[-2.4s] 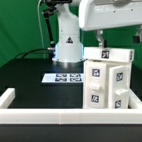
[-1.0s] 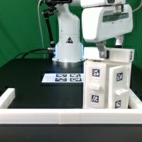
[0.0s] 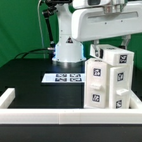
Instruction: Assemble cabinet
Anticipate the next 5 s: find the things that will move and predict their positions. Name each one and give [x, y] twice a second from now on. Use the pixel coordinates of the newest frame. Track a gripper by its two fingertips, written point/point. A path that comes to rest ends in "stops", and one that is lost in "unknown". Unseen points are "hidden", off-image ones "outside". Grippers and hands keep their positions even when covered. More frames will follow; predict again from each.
gripper: [102, 56]/[120, 53] [100, 55]/[122, 53] [100, 55]/[122, 54] [101, 55]/[120, 55] [104, 55]/[116, 56] [109, 54]/[113, 57] [112, 54]/[111, 57] [115, 54]/[110, 58] [117, 45]/[114, 47] [113, 46]/[121, 48] [109, 45]/[134, 43]

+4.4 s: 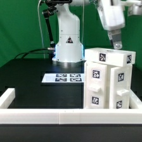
white cabinet door with handle: [119, 91] [119, 91] [119, 91] [119, 91] [119, 91] [119, 91] [119, 91] [118, 91] [115, 91] stops
gripper: [114, 46]/[118, 48] [109, 45]/[132, 43] [106, 46]/[136, 42] [102, 49]/[133, 44] [101, 52]/[127, 47] [98, 57]/[119, 53] [100, 57]/[115, 54] [99, 57]/[118, 54] [98, 57]/[120, 54] [98, 56]/[120, 54] [101, 56]/[121, 55]

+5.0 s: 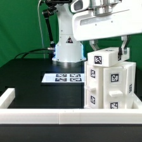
white rectangular cabinet top: [108, 57] [111, 57] [113, 57] [115, 56] [118, 57] [119, 57] stops
white cabinet body: [110, 85] [111, 85] [114, 85] [117, 85] [118, 86] stops
white cabinet door with handle: [94, 87] [94, 86] [96, 85] [98, 83] [97, 83] [96, 83] stops
white cabinet door with handle: [114, 92] [113, 92] [110, 91] [107, 91] stops
gripper: [101, 56]/[121, 55] [106, 56]/[120, 56] [110, 55]/[118, 56] [117, 54]/[117, 56] [120, 53]/[117, 57] [123, 46]/[119, 48] [121, 47]/[124, 48] [116, 48]/[136, 45] [111, 49]/[140, 43] [108, 49]/[140, 43] [108, 49]/[137, 44]

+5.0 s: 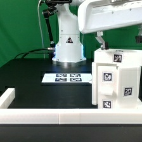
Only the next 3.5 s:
white rectangular cabinet top: [119, 57] [119, 57] [118, 57] [117, 57] [116, 57] [117, 56] [116, 56] [112, 56]
white cabinet body: [119, 86] [119, 86] [118, 86] [116, 86] [116, 86] [117, 86] [116, 85] [113, 85]
white cabinet door with handle: [95, 83] [95, 83] [95, 82] [93, 82] [94, 82] [97, 81] [98, 80] [97, 79]
white cabinet door with handle: [107, 90] [107, 90] [105, 90] [102, 90] [101, 91] [101, 91] [99, 91] [95, 91]
gripper: [108, 49]/[137, 44] [111, 53]/[130, 48] [112, 57]/[124, 52] [113, 56]/[123, 53] [109, 56]/[124, 53] [106, 55]/[126, 53] [105, 55]/[127, 53] [103, 54]/[124, 53]

